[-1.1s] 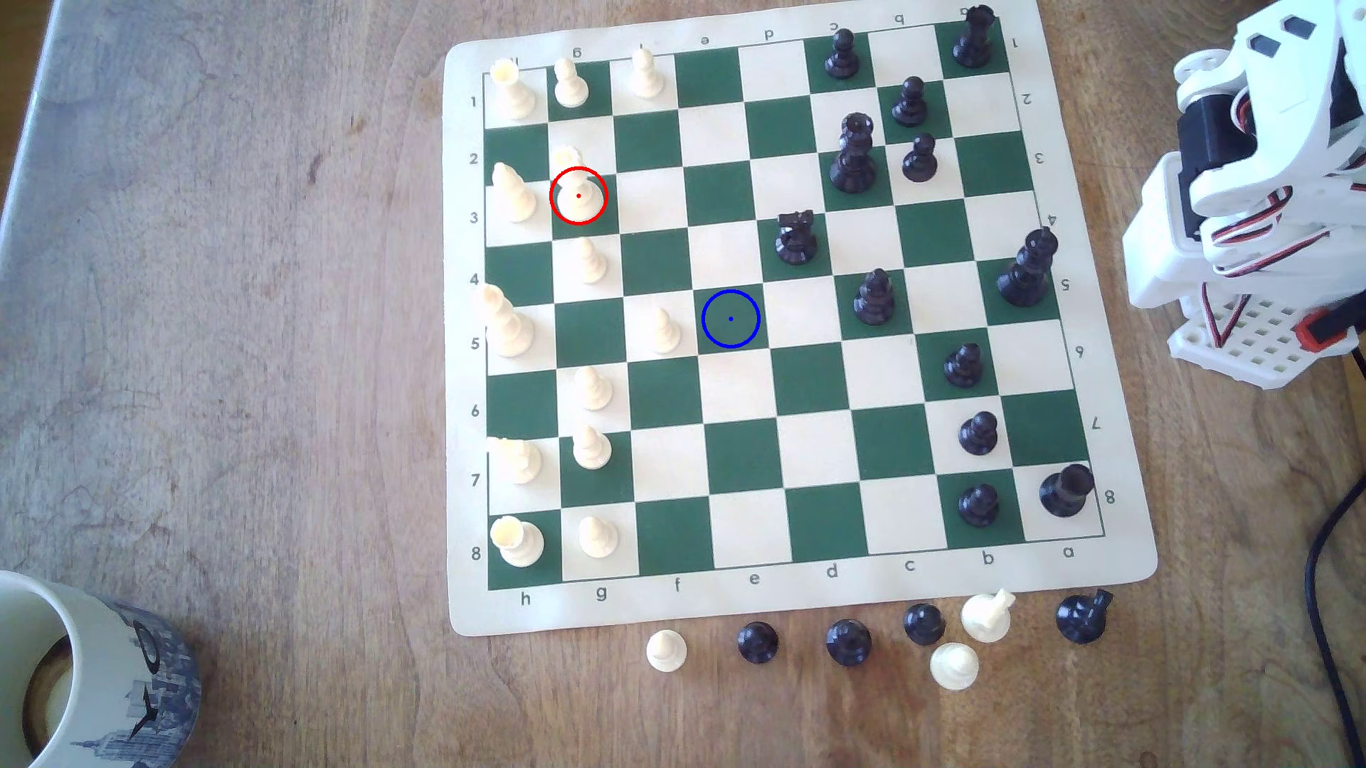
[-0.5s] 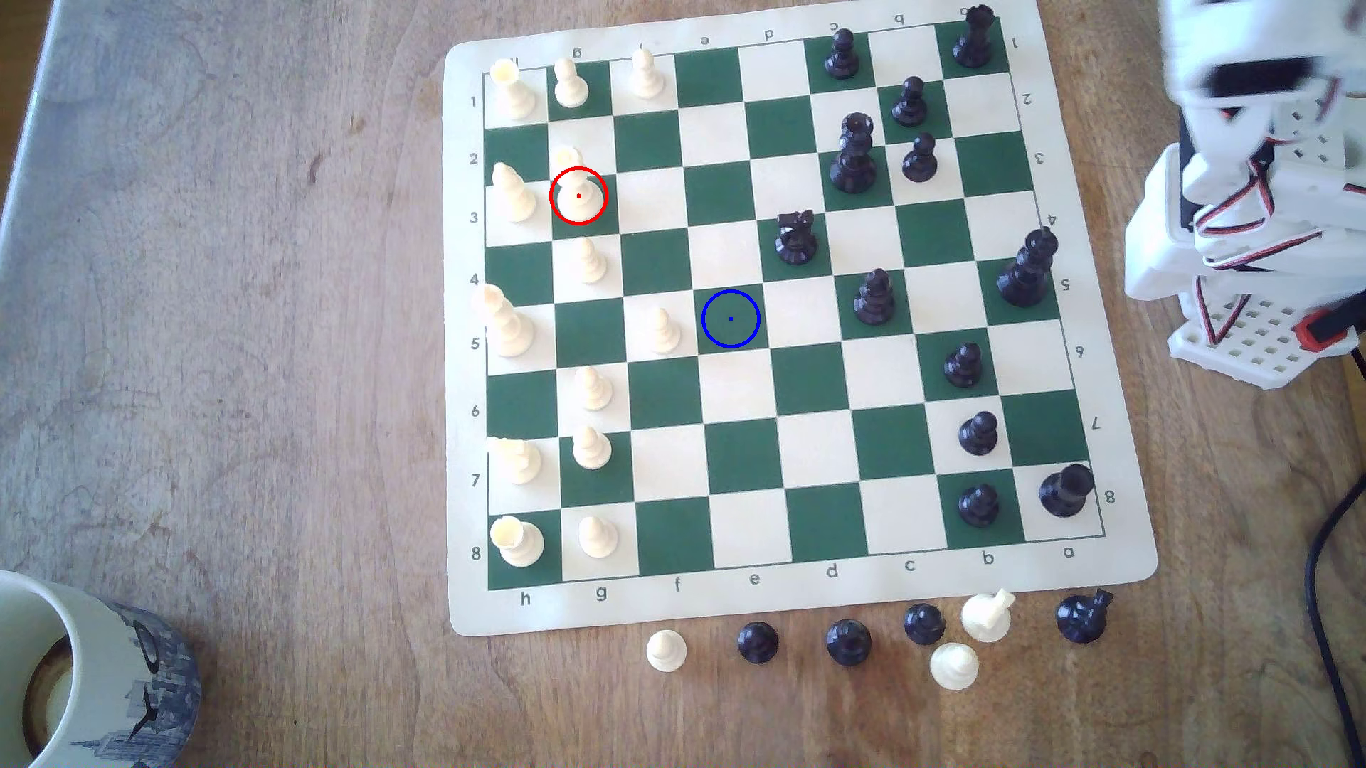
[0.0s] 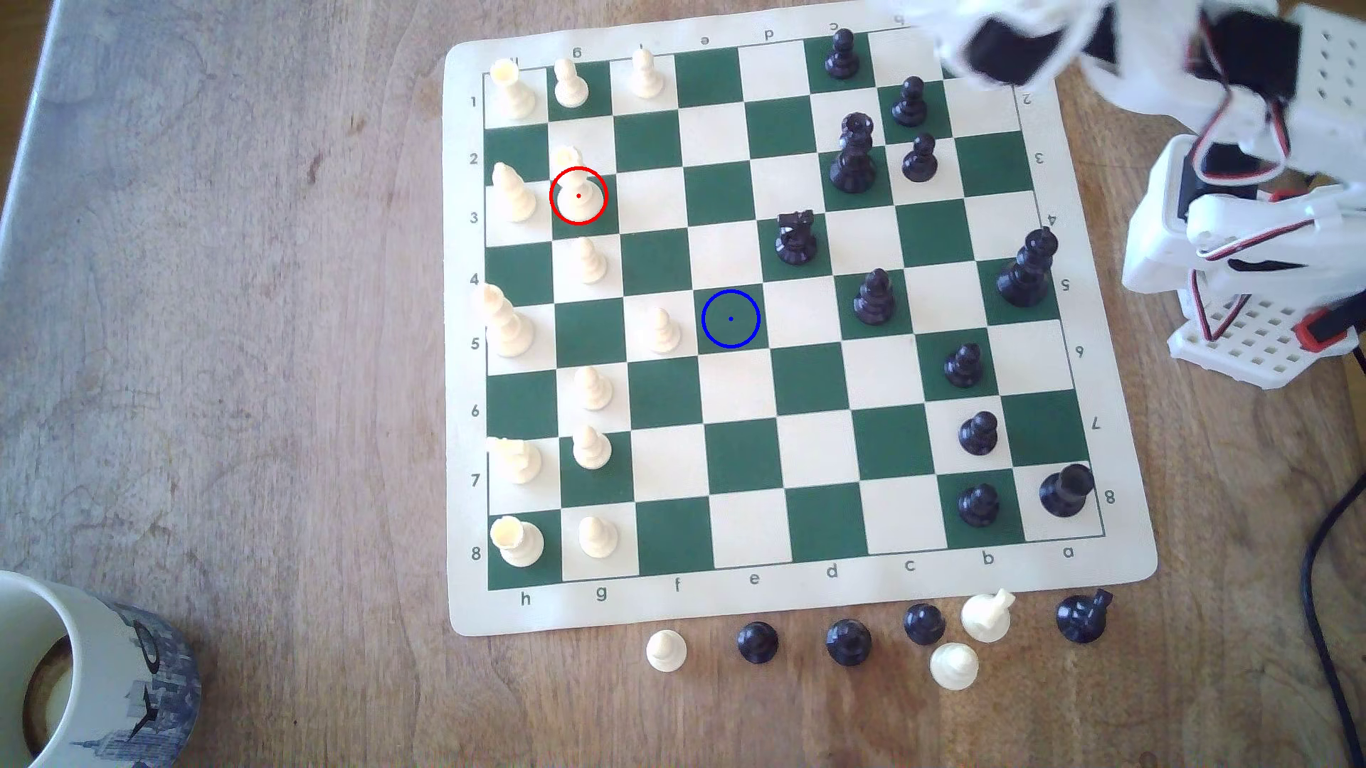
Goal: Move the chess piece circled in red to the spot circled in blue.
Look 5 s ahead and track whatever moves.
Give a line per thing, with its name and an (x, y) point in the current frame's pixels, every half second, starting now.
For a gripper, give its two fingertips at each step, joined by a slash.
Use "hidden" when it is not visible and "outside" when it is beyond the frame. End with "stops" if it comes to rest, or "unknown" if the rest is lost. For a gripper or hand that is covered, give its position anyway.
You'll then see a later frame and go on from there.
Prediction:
white chess queen: (576, 183) (576, 183) (576, 183) (576, 183) (576, 183) (576, 183) (576, 183) (576, 183) (576, 183) (576, 183) (624, 199)
gripper: outside (684, 22)/outside (620, 87)/(634, 44) (582, 123)/(593, 82) (576, 170)/(585, 134) (584, 189)/(593, 157) (561, 181)/(570, 148) (552, 164)/(560, 135) (560, 177)/(567, 150) (549, 173)/(554, 156) (541, 165)/(544, 154)

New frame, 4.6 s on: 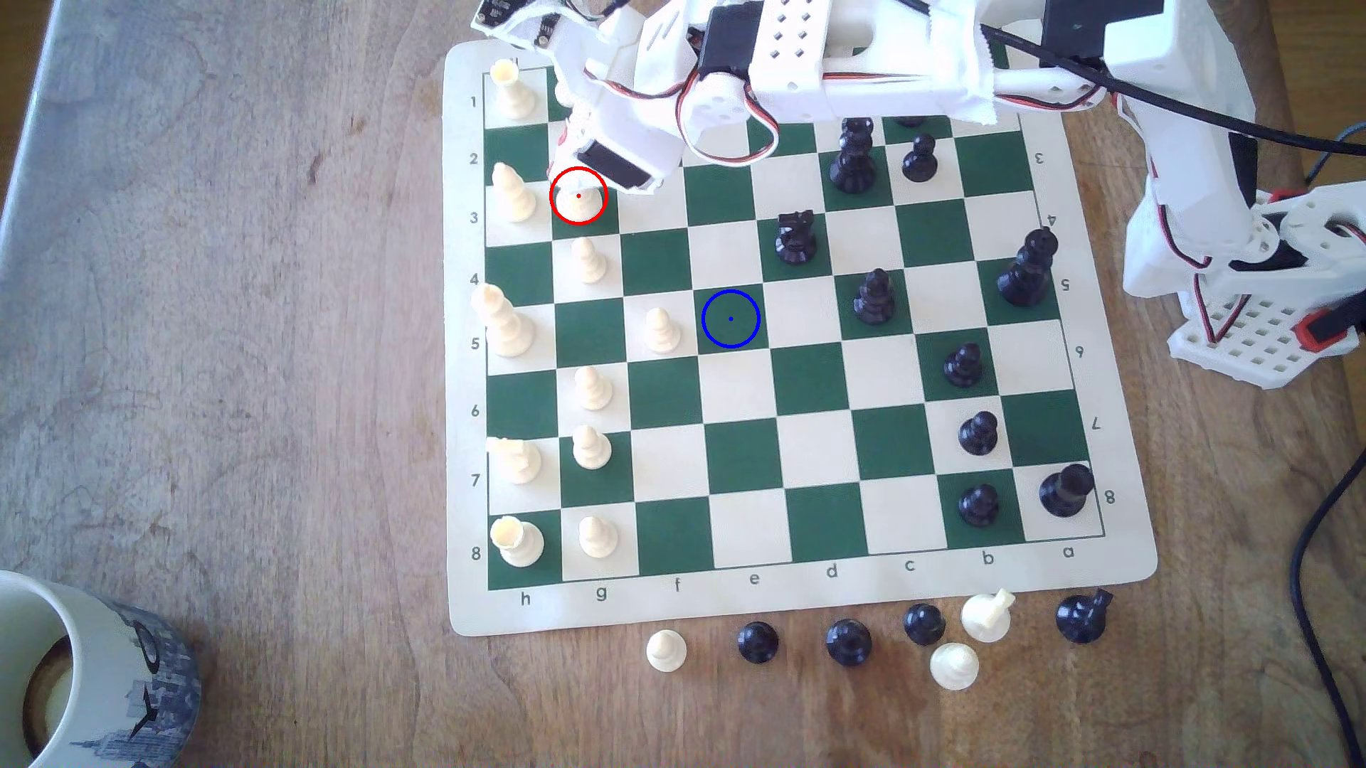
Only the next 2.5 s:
white chess queen: (576, 183) (635, 203) (695, 222) (712, 247) (719, 272) (726, 298)
gripper: (549, 176)/(551, 165) (544, 156)/(547, 144) (666, 199)/(667, 186) (696, 295)/(694, 282) (702, 314)/(701, 302) (700, 299)/(698, 286)

